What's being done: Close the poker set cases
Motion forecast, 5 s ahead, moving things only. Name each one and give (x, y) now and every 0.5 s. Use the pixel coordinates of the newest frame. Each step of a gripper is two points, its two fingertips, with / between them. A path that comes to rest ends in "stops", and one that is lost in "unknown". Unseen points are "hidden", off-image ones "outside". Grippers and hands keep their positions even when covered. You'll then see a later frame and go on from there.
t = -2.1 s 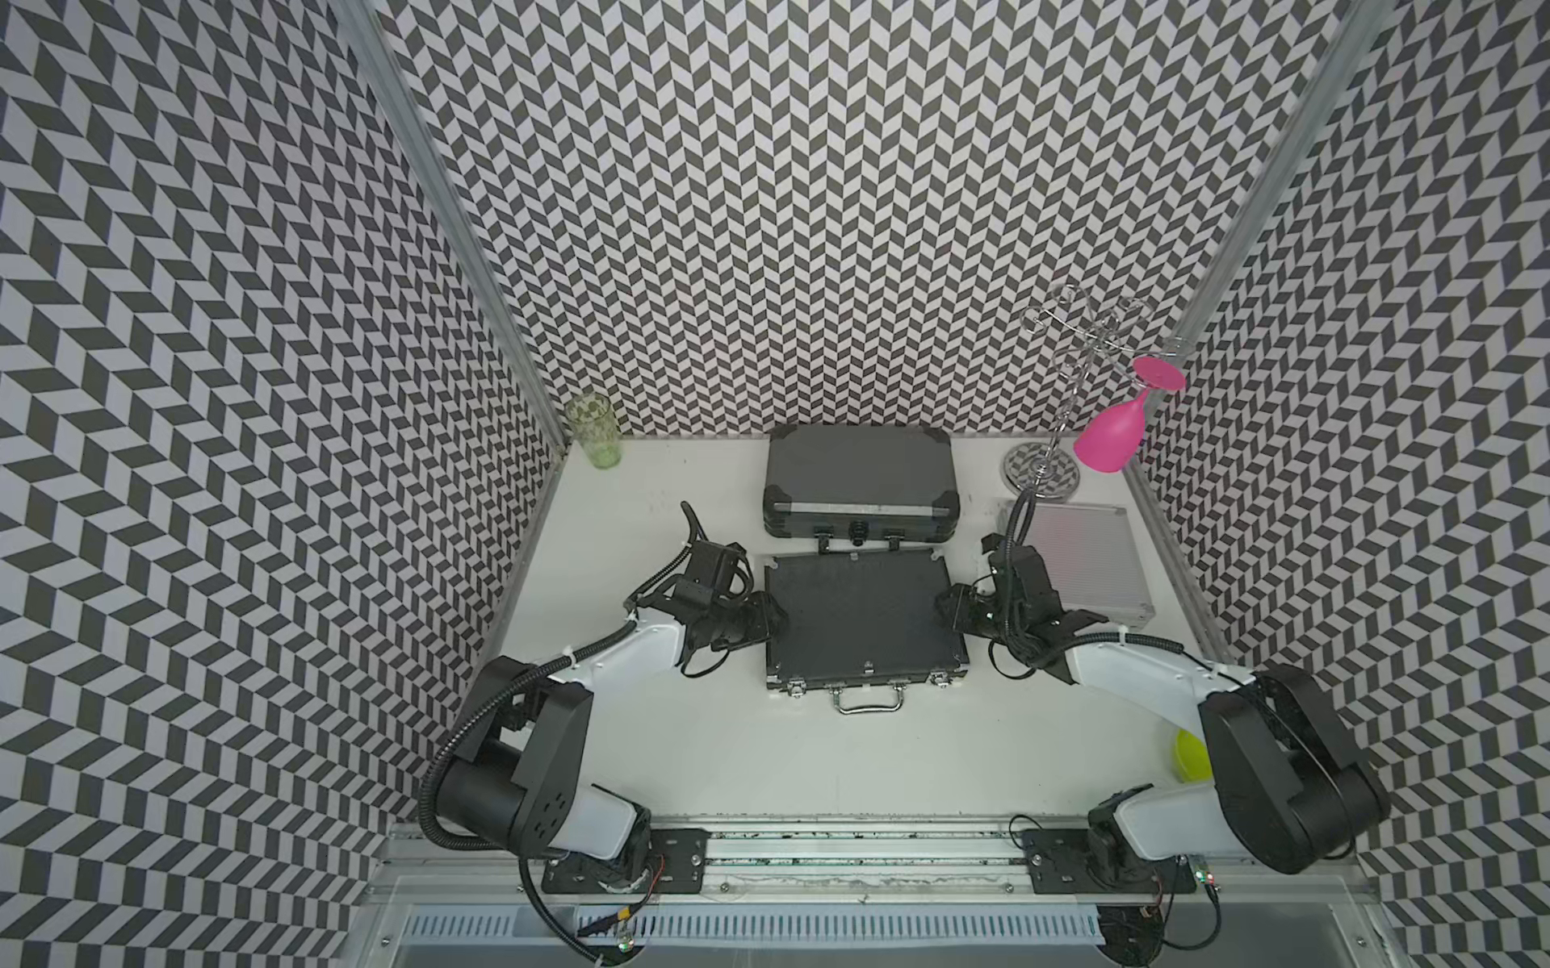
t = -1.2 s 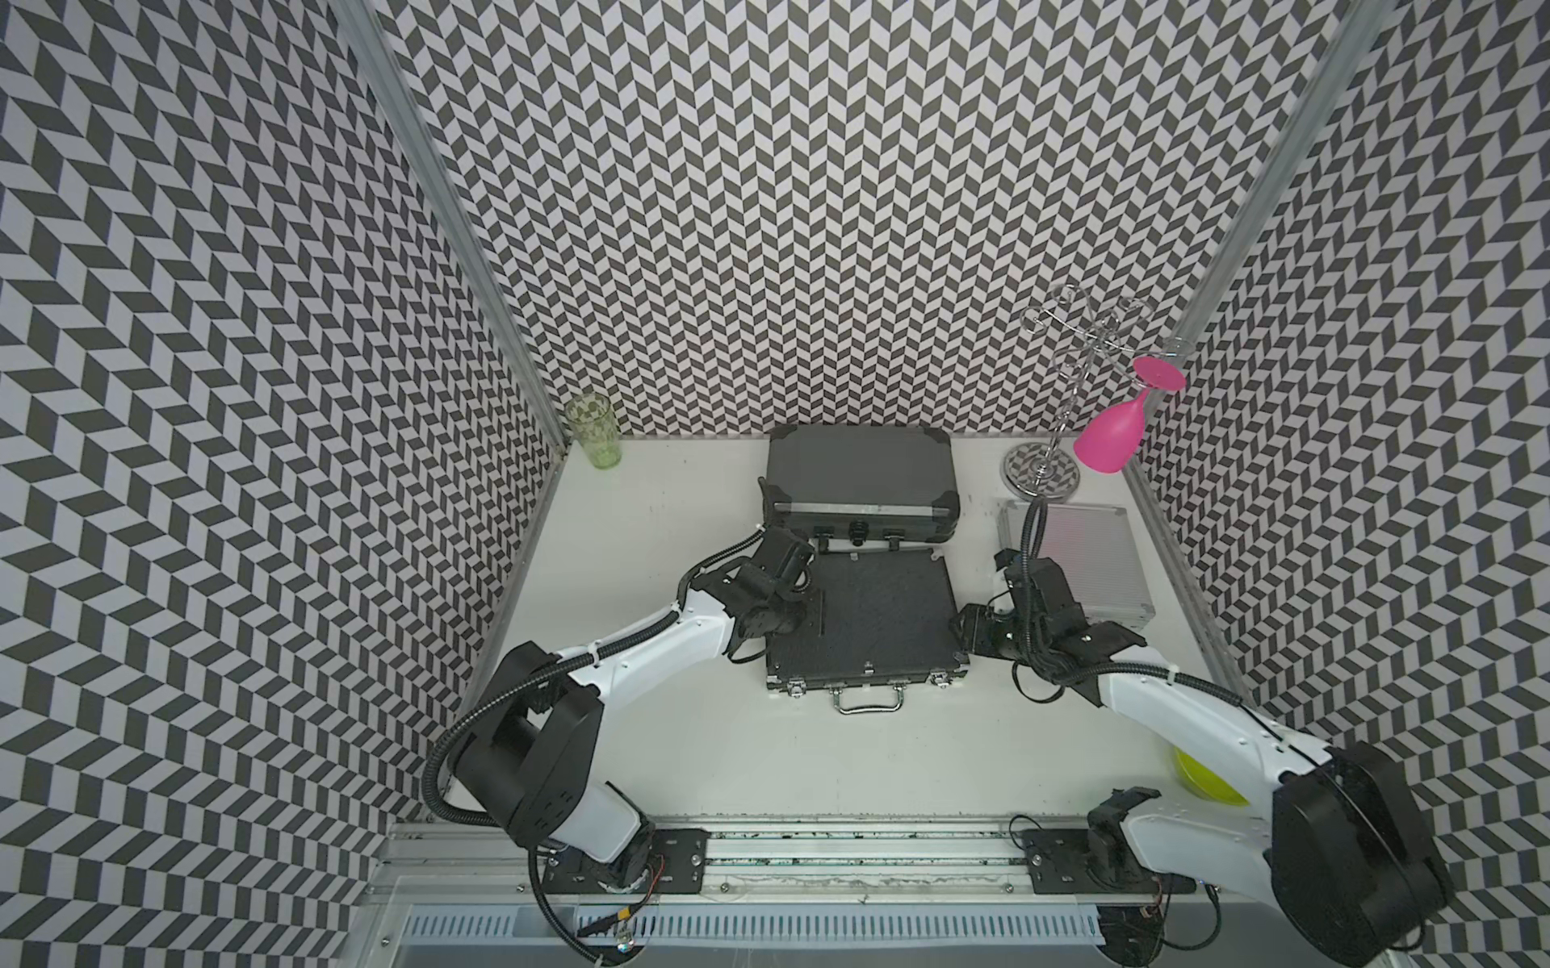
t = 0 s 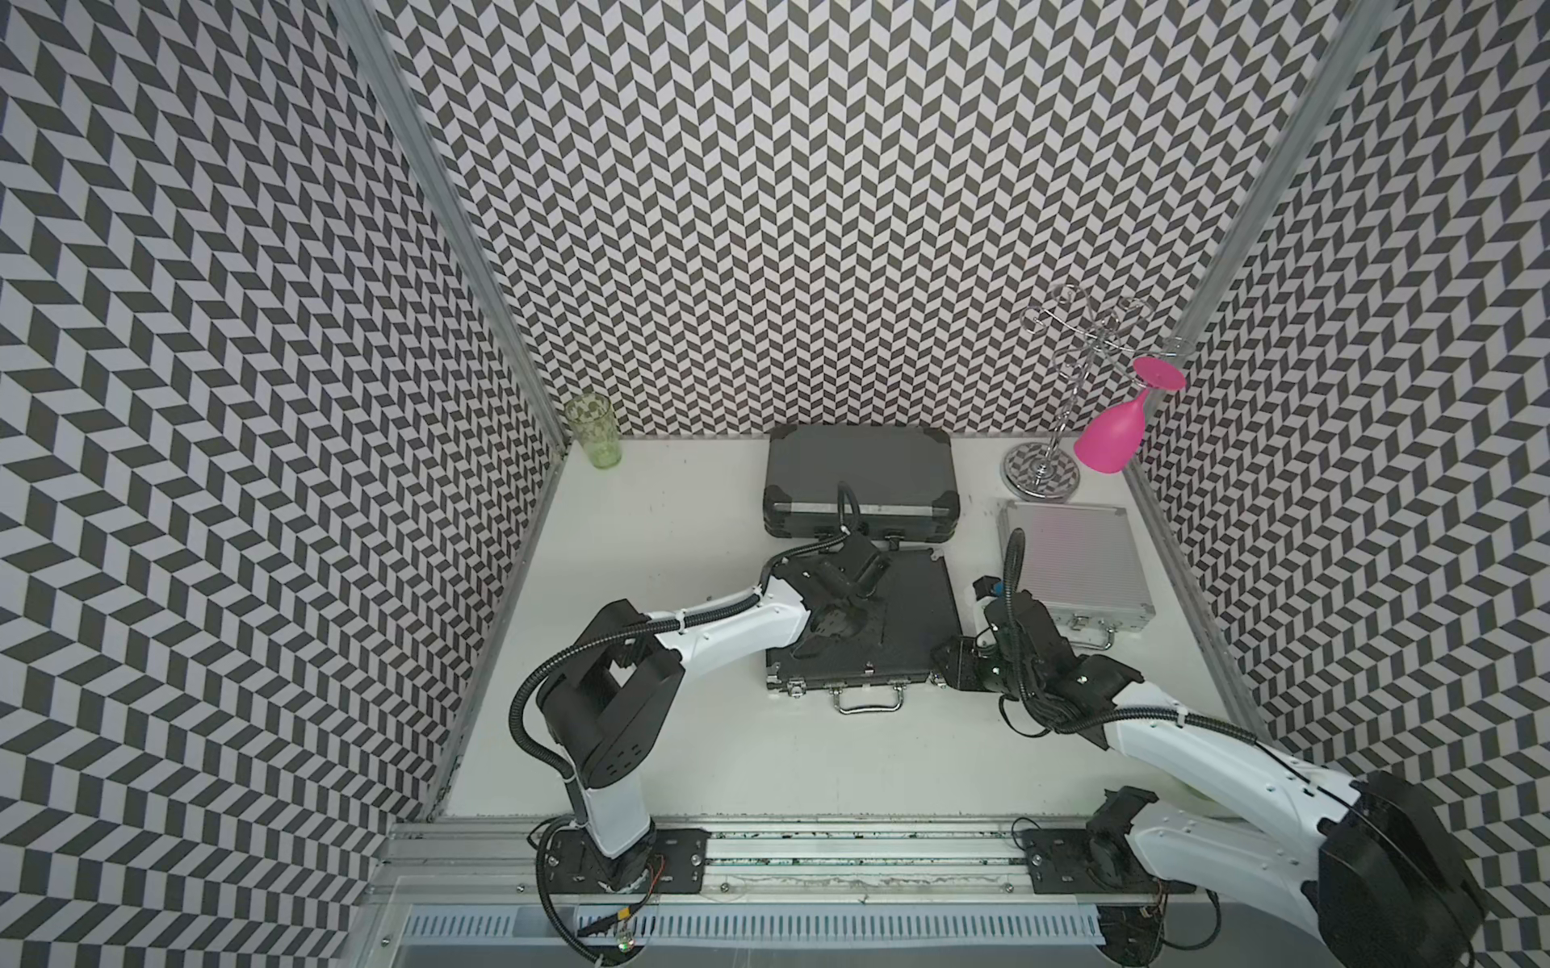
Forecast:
robot's left gripper: (868, 626)/(870, 626) (868, 625)/(869, 625) (940, 603)/(940, 603) (927, 645)/(928, 646) (925, 645)/(926, 646) (925, 643)/(926, 643) (925, 644)/(926, 644) (924, 646)/(925, 646) (922, 648)/(923, 648) (898, 642)/(905, 643) (777, 632)/(785, 632)
robot's right gripper: (930, 655)/(951, 656) (935, 669)/(957, 671) (971, 651)/(993, 660) (957, 682)/(975, 692) (940, 667)/(955, 676) (944, 689)/(956, 698) (944, 692)/(954, 699) (941, 691)/(950, 697) (939, 687)/(943, 692) (947, 668)/(959, 677) (827, 673)/(851, 674)

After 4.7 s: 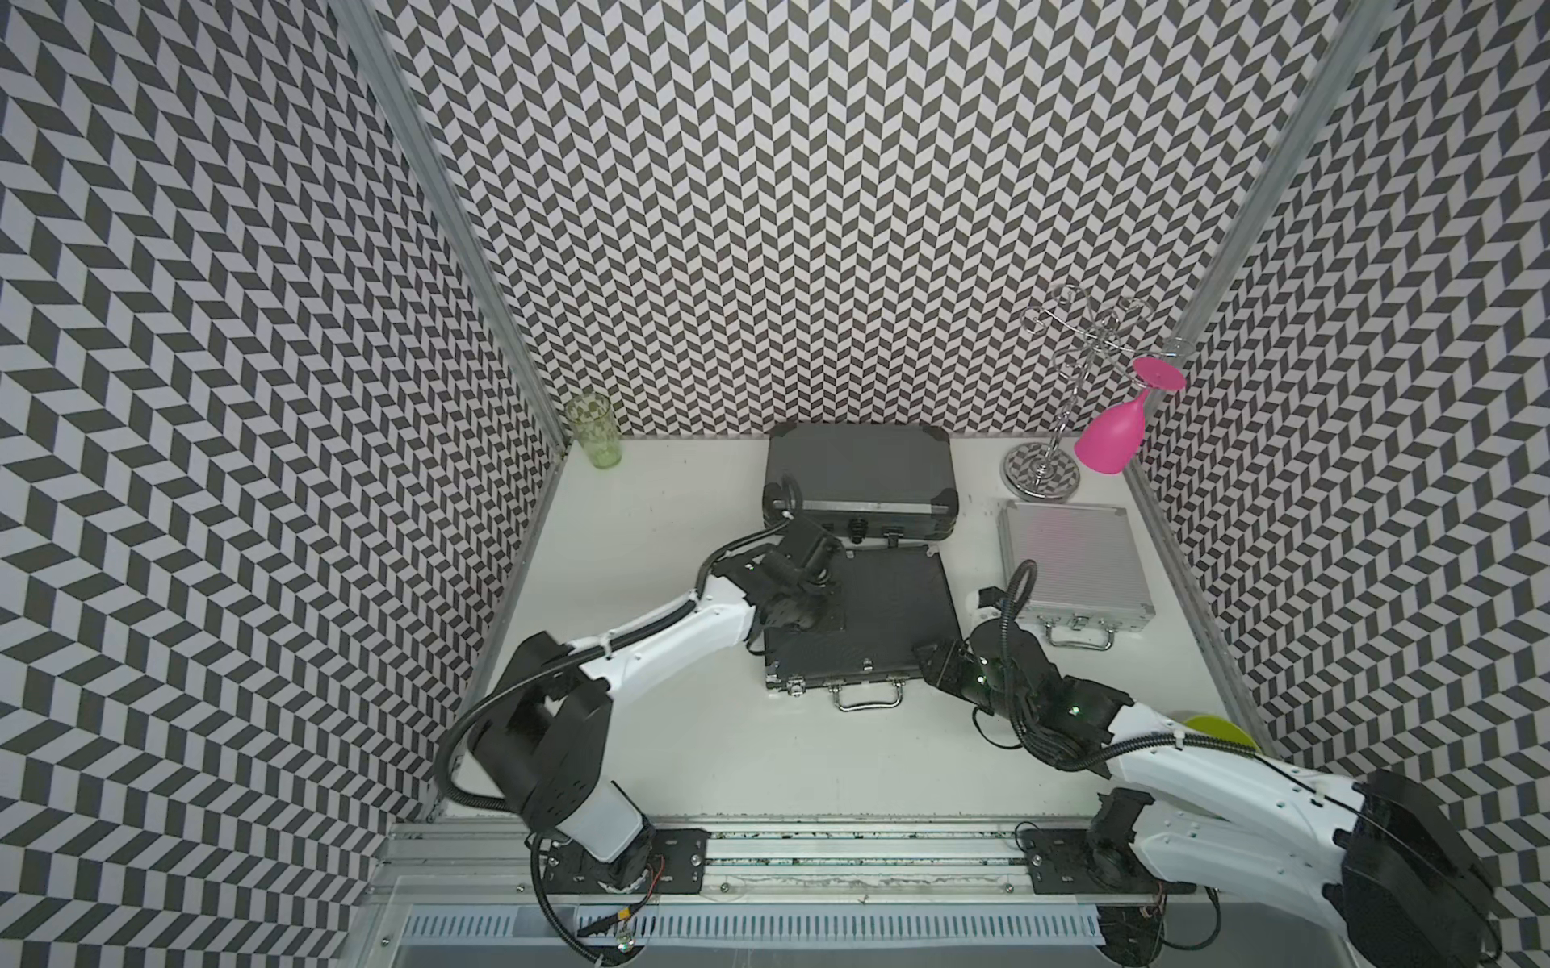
robot's left gripper: (834, 616)/(842, 616) (773, 650)/(779, 649) stops
robot's right gripper: (912, 649)/(930, 656) (790, 692)/(815, 694) (804, 705)/(822, 711) (809, 689)/(827, 696) (797, 690)/(810, 696) (797, 699)/(807, 704) (804, 698)/(813, 702) (807, 701)/(818, 707) (791, 695)/(806, 702) stops

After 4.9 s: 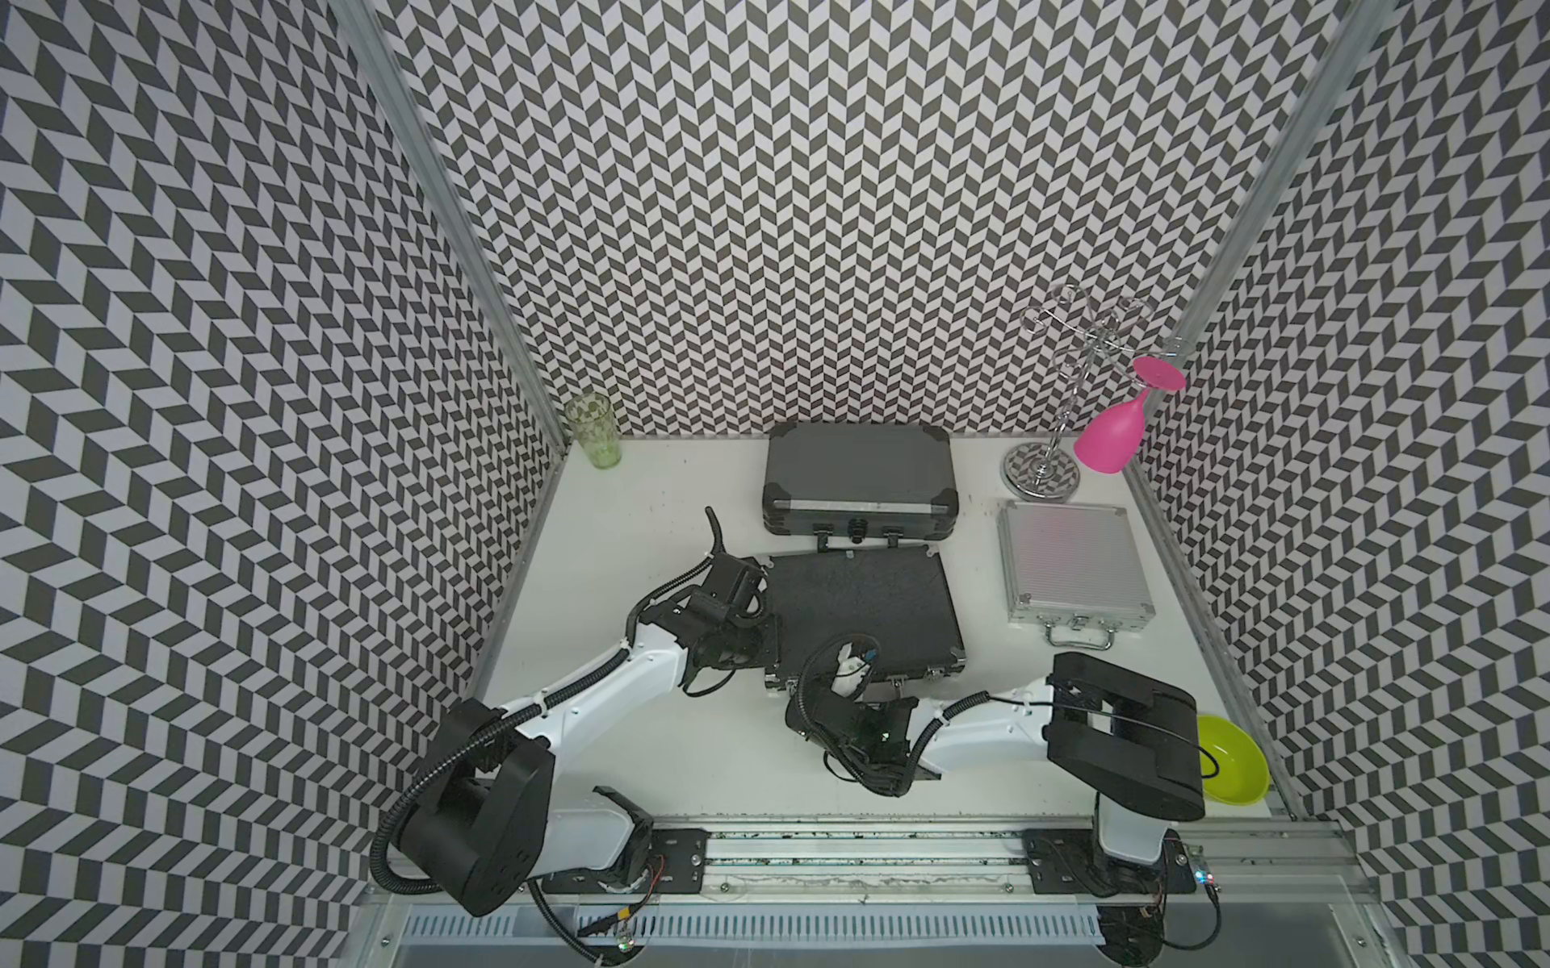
robot's left gripper: (777, 647)/(779, 647) (776, 648)/(778, 648) (777, 648)/(779, 648) (777, 651)/(778, 650) (776, 653)/(777, 653) (787, 669)/(788, 669) (785, 713)/(786, 713) (792, 700)/(793, 700) (783, 707)/(783, 707) (805, 717)/(806, 717) (801, 693)/(802, 693)
robot's right gripper: (797, 696)/(807, 703) (801, 697)/(814, 704) (803, 696)/(814, 703) (795, 693)/(806, 701) (810, 653)/(827, 657) (781, 632)/(795, 629) stops

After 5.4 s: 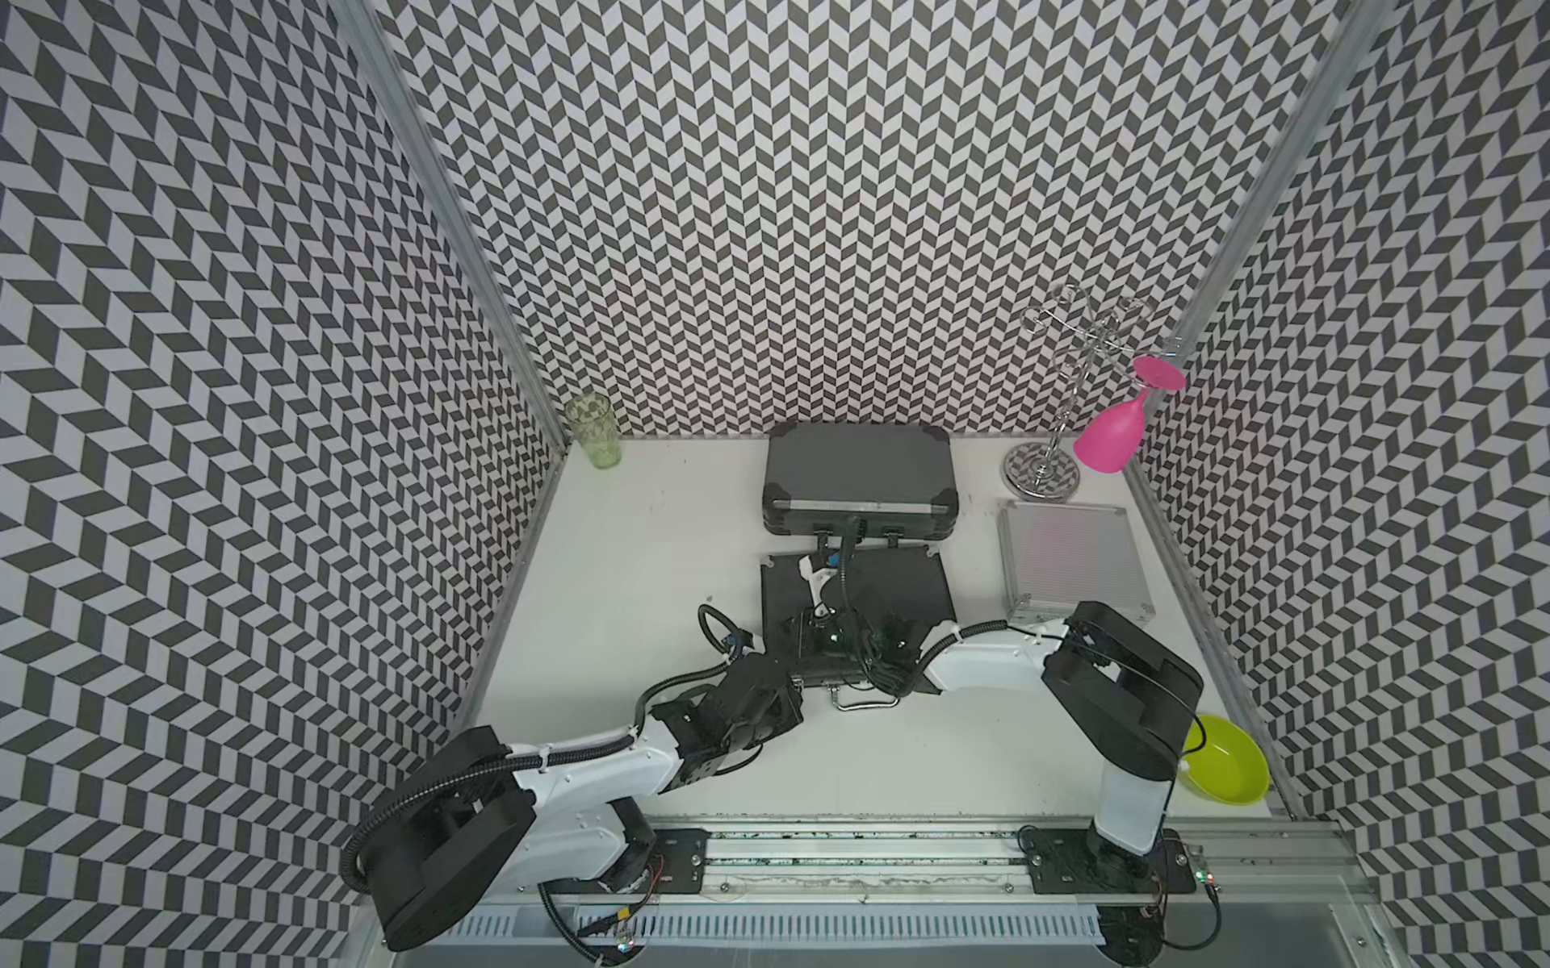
robot's left gripper: (798, 697)/(798, 697) (796, 696)/(797, 696) (793, 701)/(793, 700) (780, 689)/(781, 689) (769, 687)/(769, 687) (693, 598)/(749, 574) (572, 602)/(630, 574) (585, 591)/(644, 571) (619, 551)/(679, 548) stops
robot's right gripper: (773, 628)/(782, 628) (772, 628)/(780, 628) (772, 628)/(779, 627) (773, 630)/(780, 629) (772, 630)/(784, 629) (868, 562)/(922, 561) (1049, 556)/(1115, 574) (1039, 566)/(1101, 579) (1038, 550)/(1102, 562) (1039, 550)/(1102, 562) (1021, 549)/(1085, 550)

